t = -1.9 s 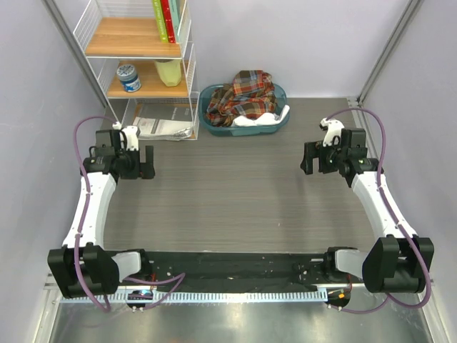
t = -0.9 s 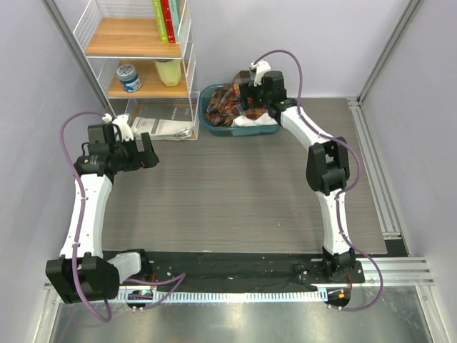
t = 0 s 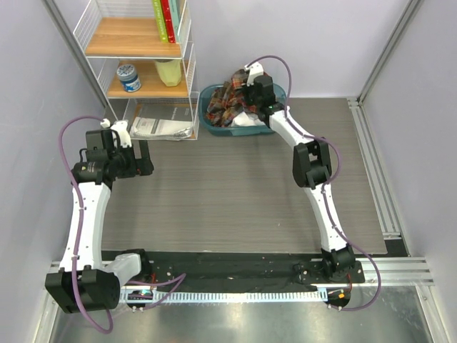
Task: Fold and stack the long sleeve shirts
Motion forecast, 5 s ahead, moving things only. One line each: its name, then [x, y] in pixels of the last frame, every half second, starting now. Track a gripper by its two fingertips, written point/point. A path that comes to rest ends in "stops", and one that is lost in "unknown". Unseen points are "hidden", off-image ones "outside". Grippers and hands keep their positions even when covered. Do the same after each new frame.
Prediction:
plaid long sleeve shirt: [237, 96] [241, 62] [275, 91] [227, 103] [228, 179] [237, 198] [233, 197] [226, 196] [218, 193] [218, 192] [224, 191]
robot's left gripper: [126, 169]/[153, 166] [127, 167]/[153, 164] [128, 163]/[153, 158] [125, 163]/[152, 158] [132, 162]/[158, 161] [169, 183]/[184, 200] [181, 208]/[186, 222] [171, 199]/[171, 199] [153, 180]/[168, 185] [151, 191]/[167, 198] [152, 189]/[166, 198]
robot's right gripper: [244, 92]/[245, 92] [259, 6]/[261, 5] outside [215, 4]/[218, 1] [263, 115]/[292, 105] [274, 169]/[297, 155] [259, 194]/[272, 183] [258, 188]/[267, 179] [239, 212]/[233, 191] [236, 219]/[228, 207] [243, 196]/[243, 195]

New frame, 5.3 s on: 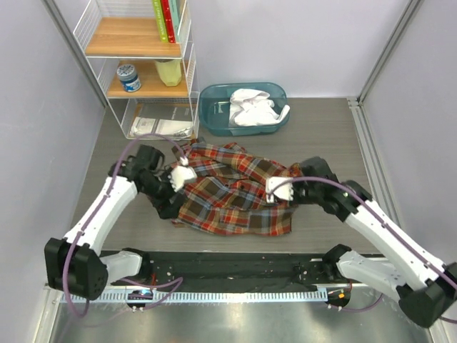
plaid long sleeve shirt: [228, 191] [231, 197] [231, 197] [231, 197] [231, 197] [231, 197] [231, 195] [231, 192] [235, 180] [236, 172] [224, 181]
robot's left gripper: [170, 198]/[178, 217] [175, 211]/[177, 228] [159, 194]/[169, 211] [150, 196]/[160, 204] [158, 187]/[158, 188] [151, 189]/[163, 200] [155, 199]/[165, 209] [165, 198]/[165, 198] [171, 171]/[171, 171] [164, 151]/[165, 151] [146, 153]/[146, 153]
robot's right gripper: [296, 192]/[297, 186] [292, 211]/[295, 188] [261, 226]/[263, 208] [241, 230]/[245, 214] [243, 222]/[243, 222] [244, 227]/[247, 217] [245, 226]/[245, 226] [260, 197]/[260, 197] [265, 164]/[265, 164] [270, 156]/[270, 156] [265, 182]/[265, 182]

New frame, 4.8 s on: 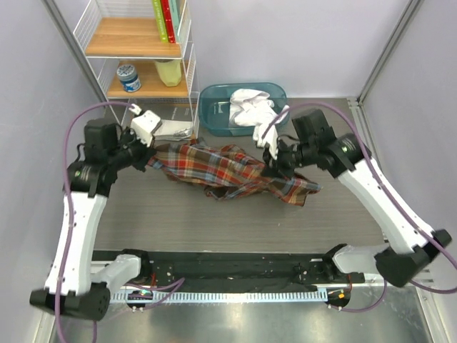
plaid long sleeve shirt: [228, 171] [218, 196] [218, 192] [218, 192] [218, 192] [218, 192] [218, 192] [217, 192] [216, 190] [216, 188] [216, 186]
robot's left gripper: [156, 150]/[156, 150] [148, 147]/[149, 147] [161, 156]/[177, 169] [204, 219]/[208, 233] [198, 213]/[203, 224] [199, 214]/[203, 221] [206, 222]/[209, 230] [221, 207]/[221, 207] [235, 172]/[236, 173] [238, 136]/[238, 136] [241, 130]/[241, 130]
robot's right gripper: [262, 173]/[262, 173] [261, 168]/[261, 168] [277, 164]/[286, 152] [285, 203]/[289, 195] [281, 207]/[284, 198] [280, 205]/[284, 197] [281, 204]/[285, 195] [280, 202]/[288, 185] [286, 200]/[298, 175] [279, 206]/[289, 181] [257, 202]/[269, 177]

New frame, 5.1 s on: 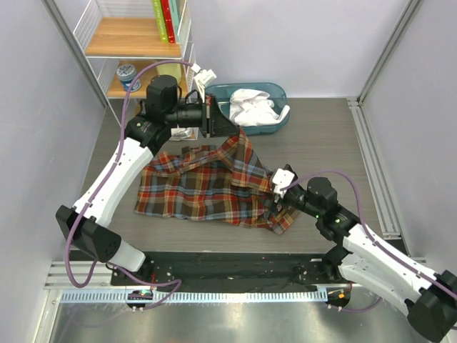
plaid long sleeve shirt: [216, 186] [222, 187] [229, 191] [230, 194] stops
robot's left gripper: [240, 130]/[241, 130] [229, 141]/[229, 142] [183, 181]/[188, 191] [168, 190]/[173, 203] [165, 186]/[165, 187] [167, 211]/[167, 211] [149, 158]/[158, 168] [176, 187]/[183, 206] [182, 185]/[190, 203] [180, 180]/[183, 186] [180, 182]/[184, 190]
robot's right gripper: [257, 197]/[269, 175] [272, 162]/[272, 162] [281, 156]/[281, 156] [280, 159]/[280, 159] [284, 157]/[284, 157] [292, 168]/[292, 168] [285, 165]/[285, 165] stops

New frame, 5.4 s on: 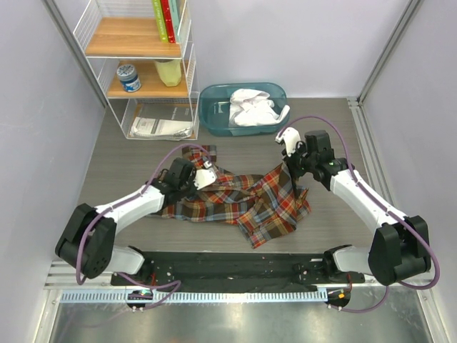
plaid long sleeve shirt: [230, 196] [226, 176] [227, 123] [289, 208] [237, 212] [245, 221] stops
robot's left gripper: [180, 183]/[183, 188] [160, 132]/[160, 133] [124, 97]/[124, 98] [33, 154]/[34, 155] [126, 113]/[126, 113] [167, 157]/[167, 157] [157, 135]/[172, 148] [160, 196]/[170, 206] [143, 201]/[152, 208] [162, 218]/[168, 223] [156, 221]/[157, 221]
robot's right gripper: [288, 165]/[288, 165] [300, 123]/[300, 122] [338, 52]/[339, 51] outside [347, 67]/[348, 67] [293, 135]/[294, 135] [303, 130]/[320, 113] [313, 193]/[321, 184] [316, 207]/[322, 201] stops

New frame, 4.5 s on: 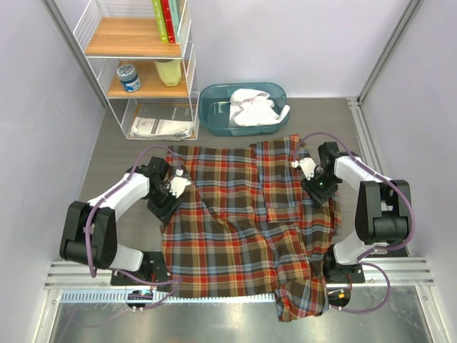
robot's left gripper: [162, 218]/[168, 223] [156, 221]/[157, 221] [146, 218]/[147, 220] [160, 203]/[162, 206] [153, 204]/[161, 212] [160, 182]/[170, 191] [160, 182]/[171, 191] [161, 181]/[171, 190] [170, 151]/[177, 158] [172, 148]/[177, 155] [171, 143]/[174, 148]
robot's right gripper: [316, 206]/[323, 200] [318, 205]/[324, 199] [316, 206]/[322, 200] [308, 191]/[316, 184] [293, 196]/[301, 192] [288, 197]/[297, 195] [290, 203]/[299, 201] [292, 204]/[292, 204] [292, 170]/[292, 170] [295, 167]/[295, 167] [296, 164]/[296, 164]

